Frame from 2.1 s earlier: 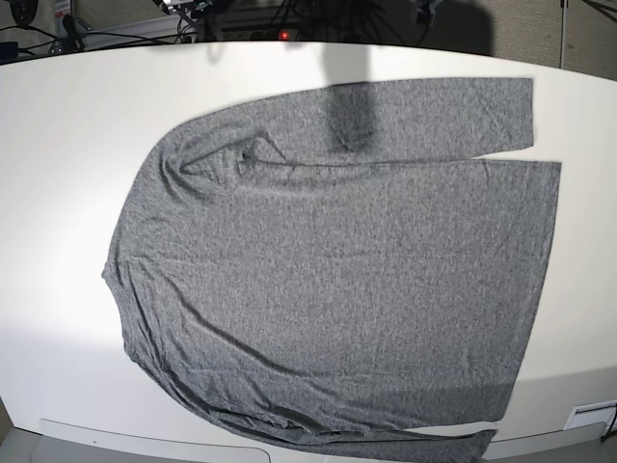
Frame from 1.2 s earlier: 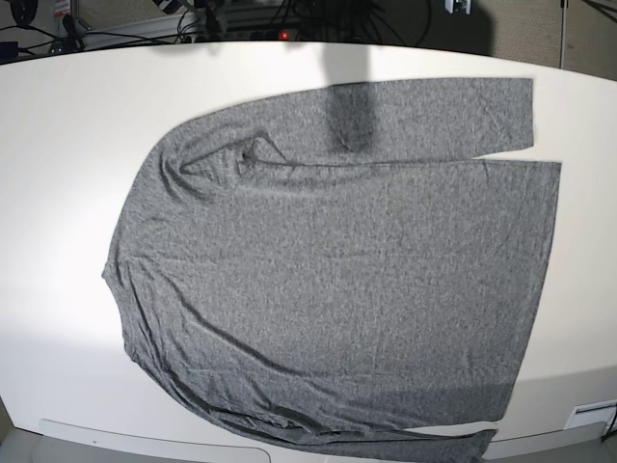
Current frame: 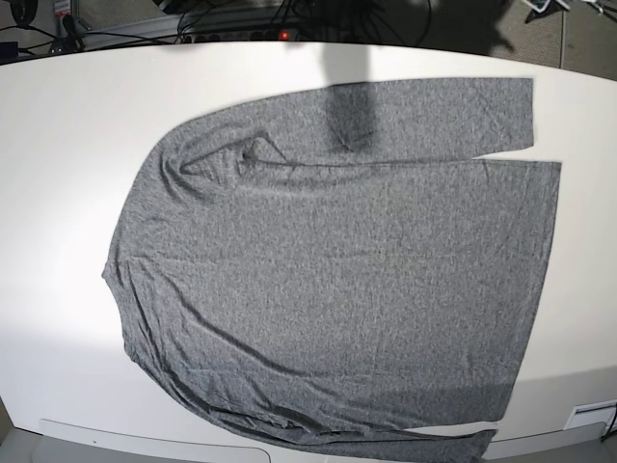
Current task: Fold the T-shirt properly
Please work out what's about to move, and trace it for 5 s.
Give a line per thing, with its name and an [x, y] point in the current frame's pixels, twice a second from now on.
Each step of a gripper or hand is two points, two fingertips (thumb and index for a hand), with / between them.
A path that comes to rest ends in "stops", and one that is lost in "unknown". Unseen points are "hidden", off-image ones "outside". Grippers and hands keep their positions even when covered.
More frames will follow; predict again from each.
robot's left gripper: [515, 18]/[497, 5] [525, 56]/[512, 38] [492, 98]/[485, 77] [487, 80]/[482, 59] [488, 80]/[482, 59] [485, 77]/[480, 55] [490, 84]/[484, 63] [496, 100]/[490, 79] [494, 84]/[493, 83] stops
robot's right gripper: outside [172, 20]/[164, 30] [167, 67]/[148, 93] [168, 72]/[148, 98] [180, 63]/[161, 88] [180, 63]/[161, 88] [180, 63]/[161, 88] [180, 63]/[161, 88] [181, 63]/[162, 89] [226, 71]/[216, 97] [241, 97]/[233, 121]

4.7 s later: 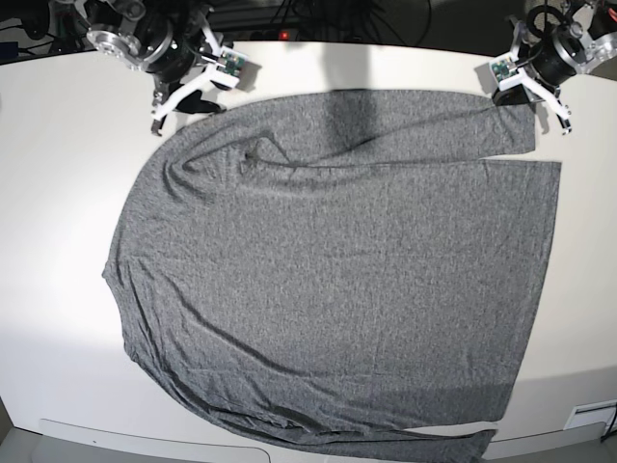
grey long-sleeved T-shirt: [335, 268] [335, 268] [335, 268] [335, 268] [335, 268] [335, 268] [334, 277] [333, 286] [332, 295] stops
robot's left gripper: [492, 81]/[491, 80] [491, 81]/[491, 80] [491, 81]/[491, 80] [488, 81]/[488, 80] [487, 81]/[487, 80] [489, 81]/[489, 80] [486, 84]/[485, 83] [502, 157]/[502, 156] [509, 180]/[508, 179] [509, 210]/[509, 209] [512, 228]/[512, 227]
robot's right gripper: [232, 81]/[224, 106] [238, 105]/[230, 129] [230, 99]/[226, 111] [223, 82]/[219, 101] [224, 88]/[218, 108] [223, 114]/[217, 134] [223, 126]/[223, 128] [212, 167]/[211, 168] [225, 193]/[224, 194] [215, 237]/[215, 238] [234, 238]/[218, 259]

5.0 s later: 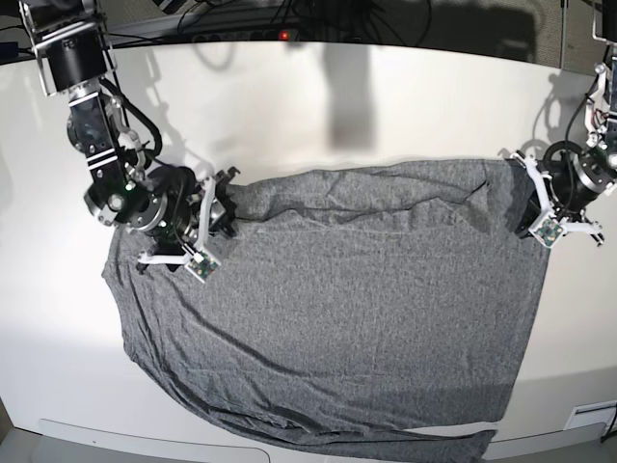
grey long-sleeved T-shirt: [334, 299] [334, 299] [334, 299] [334, 299] [333, 299] [333, 299] [333, 299] [332, 297] [329, 297] [330, 313] [334, 332]
robot's left gripper: [512, 228]/[512, 227] [521, 214]/[513, 201] [527, 170]/[520, 153] [530, 175]/[523, 159] [511, 169]/[508, 160] [505, 164]/[505, 163] [504, 165]/[504, 164] [503, 165]/[503, 164] [527, 169]/[527, 168] [548, 221]/[547, 220] [539, 271]/[538, 270]
robot's right gripper: [234, 238]/[218, 259] [215, 240]/[198, 261] [207, 235]/[190, 255] [207, 234]/[190, 255] [204, 232]/[188, 252] [189, 194]/[174, 216] [178, 173]/[164, 196] [166, 194]/[161, 202] [147, 201]/[146, 203] [152, 249]/[150, 250] [165, 285]/[163, 286]

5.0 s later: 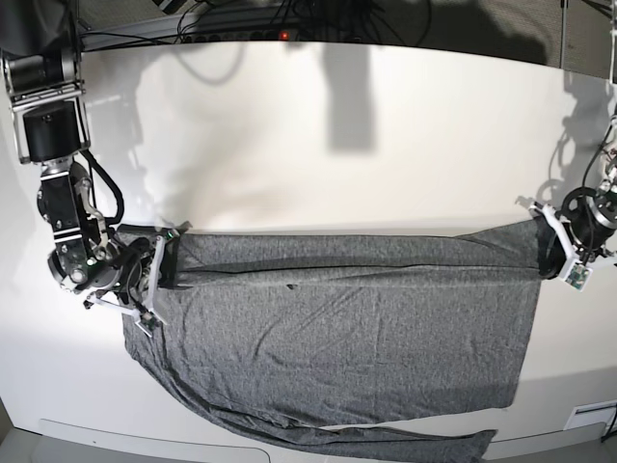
grey long-sleeved T-shirt: [334, 332] [335, 333] [335, 333] [336, 334] [335, 332] [331, 318] [325, 268] [322, 231] [321, 219] [321, 219] [317, 207]
robot's left gripper: [539, 271]/[538, 270] [515, 275]/[514, 275] [524, 282]/[512, 274] [522, 269]/[521, 269] [494, 255]/[494, 255] [510, 214]/[510, 214] [538, 158]/[538, 158] [526, 101]/[526, 101] [537, 162]/[537, 162] [515, 147]/[515, 147] [506, 92]/[506, 92]
robot's right gripper: [165, 285]/[163, 286] [162, 304]/[161, 305] [185, 323]/[168, 335] [178, 321]/[177, 321] [171, 275]/[171, 276] [171, 223]/[170, 224] [163, 154]/[162, 154] [151, 99]/[150, 100] [151, 95]/[150, 96] stops

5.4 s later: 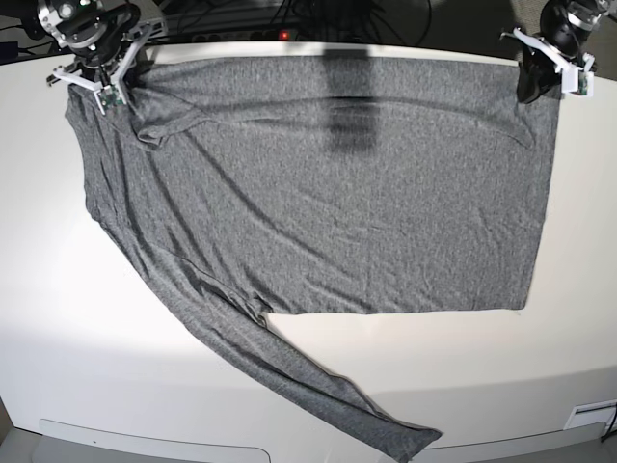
human hand: outside outside outside [0, 300]/[6, 299] [0, 304]/[15, 303] [0, 279]/[13, 277] outside outside outside outside outside
robot's left gripper: [507, 92]/[507, 92] [523, 149]/[523, 149] [564, 260]/[547, 255] [548, 305]/[535, 307] [517, 299]/[502, 298] [521, 290]/[506, 289] [496, 286]/[482, 286] [491, 288]/[490, 288] stops
robot's right gripper: [128, 89]/[127, 90] [121, 127]/[120, 128] [142, 187]/[117, 197] [140, 191]/[115, 200] [134, 189]/[110, 198] [134, 189]/[110, 198] [134, 192]/[109, 202] [146, 241]/[121, 252] [168, 315]/[147, 319] [174, 320]/[155, 325] [179, 302]/[160, 309]

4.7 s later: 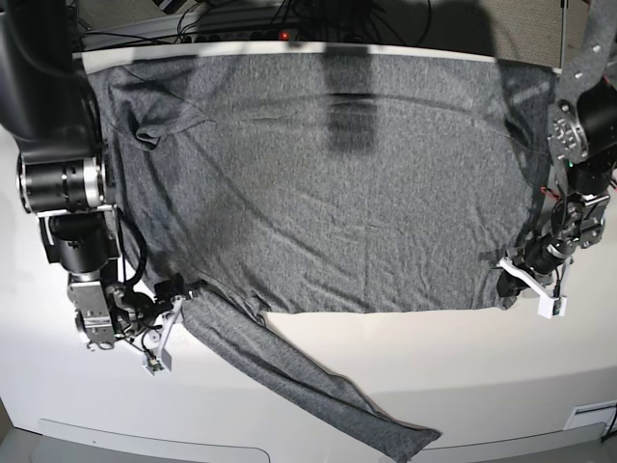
grey long-sleeved T-shirt: [313, 195] [313, 195] [313, 195] [313, 195] [313, 195] [313, 195] [314, 197] [313, 194] [310, 183] [301, 161] [296, 151]
robot's left gripper: [490, 287]/[489, 287] [490, 287]/[489, 287] [490, 287]/[489, 287] [490, 287]/[489, 287] [490, 287]/[489, 287] [491, 289]/[489, 289] [500, 307]/[499, 307] [511, 298]/[510, 298] [524, 264]/[523, 264] [541, 213]/[540, 212] [537, 156]/[535, 155]
robot's right gripper: [180, 314]/[161, 320] [182, 295]/[163, 302] [180, 295]/[170, 299] [171, 292]/[146, 299] [189, 282]/[172, 287] [187, 287]/[185, 288] [183, 300]/[182, 301] [162, 296]/[161, 297] [130, 275]/[129, 276] [79, 216]/[78, 217] [92, 156]/[91, 157]

